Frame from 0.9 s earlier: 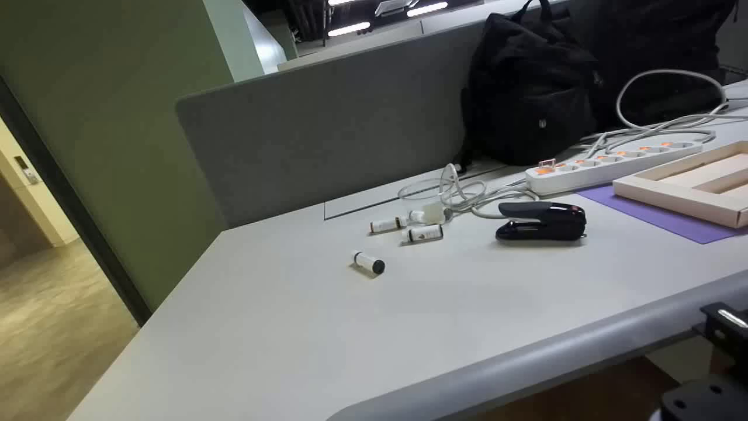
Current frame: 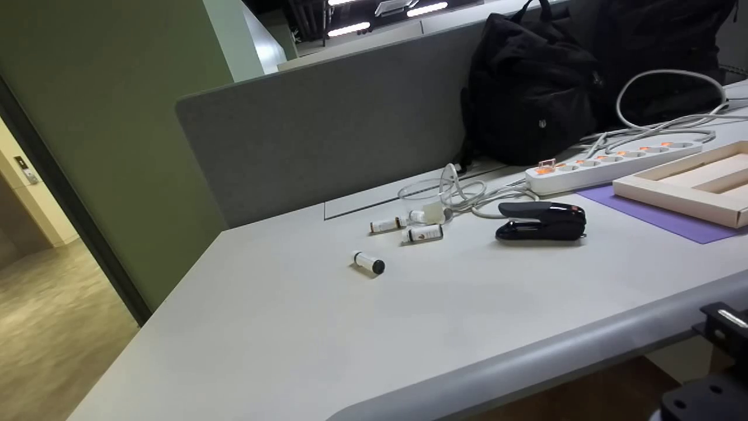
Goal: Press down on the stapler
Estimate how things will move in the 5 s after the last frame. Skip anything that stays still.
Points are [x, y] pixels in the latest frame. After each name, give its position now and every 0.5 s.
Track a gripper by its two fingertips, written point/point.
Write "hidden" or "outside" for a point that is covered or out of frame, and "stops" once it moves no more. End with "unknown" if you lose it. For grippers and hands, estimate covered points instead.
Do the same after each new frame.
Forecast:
black robot gripper: outside outside outside [559, 62]/[556, 60] [546, 110]/[543, 109] [533, 159]/[530, 157] [525, 191]/[523, 189] [527, 196]/[524, 194] [532, 199]/[530, 197] stops

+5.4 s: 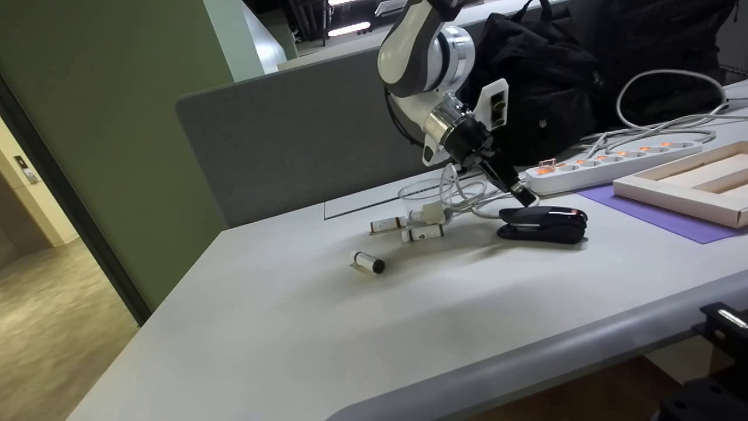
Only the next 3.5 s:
black robot gripper: [532, 205]/[528, 203] [498, 188]/[494, 186] [503, 192]/[500, 190] [518, 201]/[515, 199] [525, 207]/[522, 205] stops

